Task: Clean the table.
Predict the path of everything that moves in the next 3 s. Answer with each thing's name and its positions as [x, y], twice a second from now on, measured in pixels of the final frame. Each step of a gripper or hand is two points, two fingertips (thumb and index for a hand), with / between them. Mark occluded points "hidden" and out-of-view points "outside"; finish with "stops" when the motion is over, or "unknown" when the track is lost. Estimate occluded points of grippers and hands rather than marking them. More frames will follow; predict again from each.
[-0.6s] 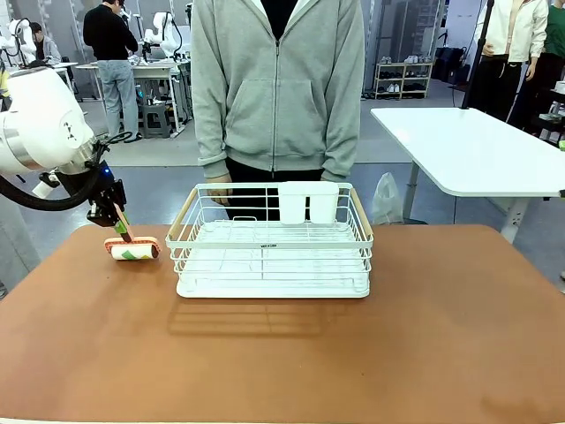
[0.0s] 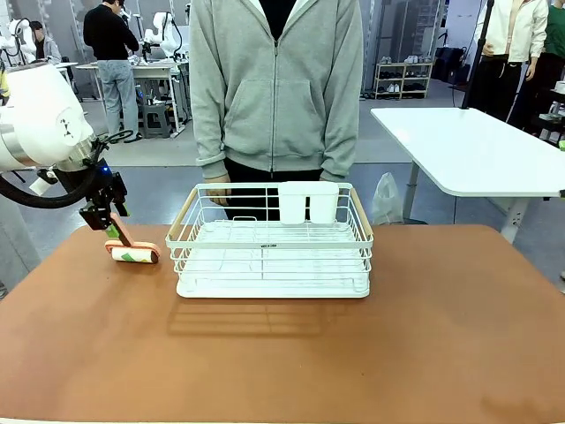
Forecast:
pink lint roller: [130, 246] [129, 256] [128, 262] stops
hand on the left: [230, 196]/[228, 206] [230, 196]/[227, 206] [230, 196]/[227, 206] [230, 196]/[228, 206] [231, 196]/[229, 206] [237, 195]/[235, 205] [242, 195]/[239, 206]
hand on the right: [320, 194]/[322, 204] [320, 194]/[322, 204] [320, 194]/[323, 204] [321, 194]/[324, 204] [322, 194]/[325, 204] [329, 196]/[333, 206] [342, 199]/[345, 211]
robot's left gripper: [126, 214]/[113, 236] [117, 211]/[99, 234] [115, 210]/[93, 231] stops

